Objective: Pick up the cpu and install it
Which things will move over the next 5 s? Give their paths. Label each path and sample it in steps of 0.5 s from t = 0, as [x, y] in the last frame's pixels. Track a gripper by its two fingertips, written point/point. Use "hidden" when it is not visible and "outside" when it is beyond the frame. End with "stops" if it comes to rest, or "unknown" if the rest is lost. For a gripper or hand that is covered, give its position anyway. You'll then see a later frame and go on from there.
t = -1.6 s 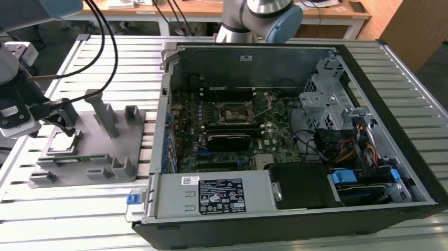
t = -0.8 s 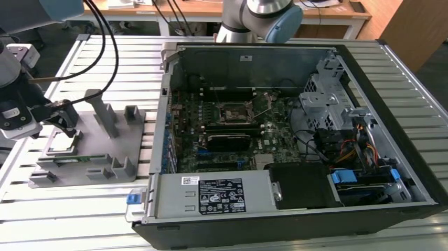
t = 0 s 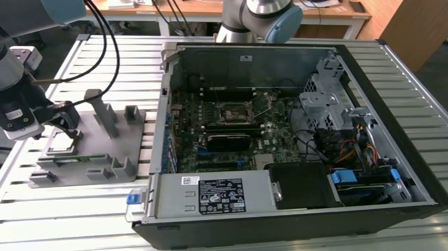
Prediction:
gripper: [75, 139]/[44, 139] [76, 139]/[45, 140] [77, 140]/[46, 140] [77, 140]/[47, 141] [78, 140]/[48, 141] [78, 141]/[48, 141] [78, 141]/[48, 141] [78, 141]/[49, 142] [79, 142]/[50, 143] stops

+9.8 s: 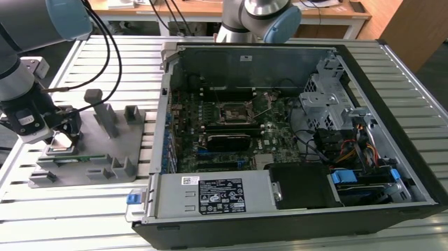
silver square CPU: [62, 142] [61, 140] [60, 138] [58, 137] [57, 135] [56, 134] [56, 133] [55, 133] stops
gripper: [77, 143]/[54, 144] [76, 143]/[56, 144] [75, 142]/[55, 143] [73, 140]/[53, 141] [72, 139]/[52, 139] [71, 137]/[51, 138] [71, 137]/[51, 138] [70, 136]/[50, 137] stops

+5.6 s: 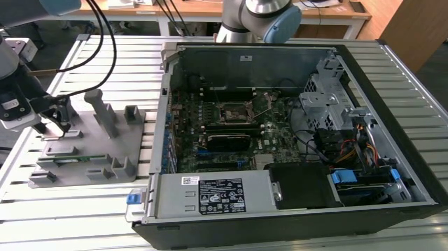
silver square CPU: [52, 129] [51, 128] [51, 127] [50, 126] [49, 125] [48, 124] [48, 123] [47, 122] [46, 121] stops
gripper: [68, 132]/[48, 133] [68, 132]/[47, 132] [68, 131]/[47, 132] [67, 130]/[46, 131] [66, 129]/[45, 130] [66, 128]/[45, 129] [65, 127]/[44, 128] [64, 126]/[43, 127] [63, 125]/[42, 126] stops

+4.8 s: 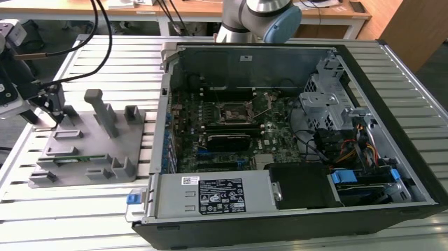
silver square CPU: [44, 119] [43, 118] [42, 117] [41, 116] [40, 115] [38, 114] [37, 112] [36, 111] [34, 109] [33, 108] [31, 106]
gripper: [62, 123]/[40, 124] [61, 122]/[39, 123] [60, 121]/[38, 122] [59, 120]/[37, 121] [58, 119]/[36, 120] [57, 118]/[35, 118] [56, 116]/[34, 117] [55, 115]/[32, 115] [54, 113]/[31, 114] [52, 111]/[29, 112] [51, 110]/[28, 110]

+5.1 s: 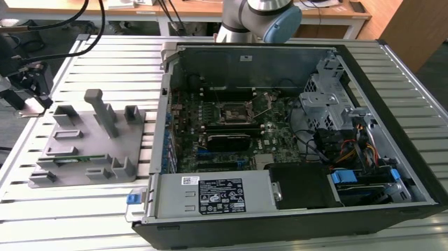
silver square CPU: [31, 106] [29, 104] [27, 103] [25, 101] [24, 99] [22, 98] [20, 96] [20, 95] [21, 95] [24, 95] [25, 94]
gripper: [51, 109]/[27, 110] [49, 108]/[26, 108] [48, 106]/[24, 106] [47, 104]/[23, 105] [45, 102]/[21, 103] [44, 101]/[20, 101] [43, 99]/[18, 100] [42, 98]/[17, 99] [44, 98]/[19, 99] stops

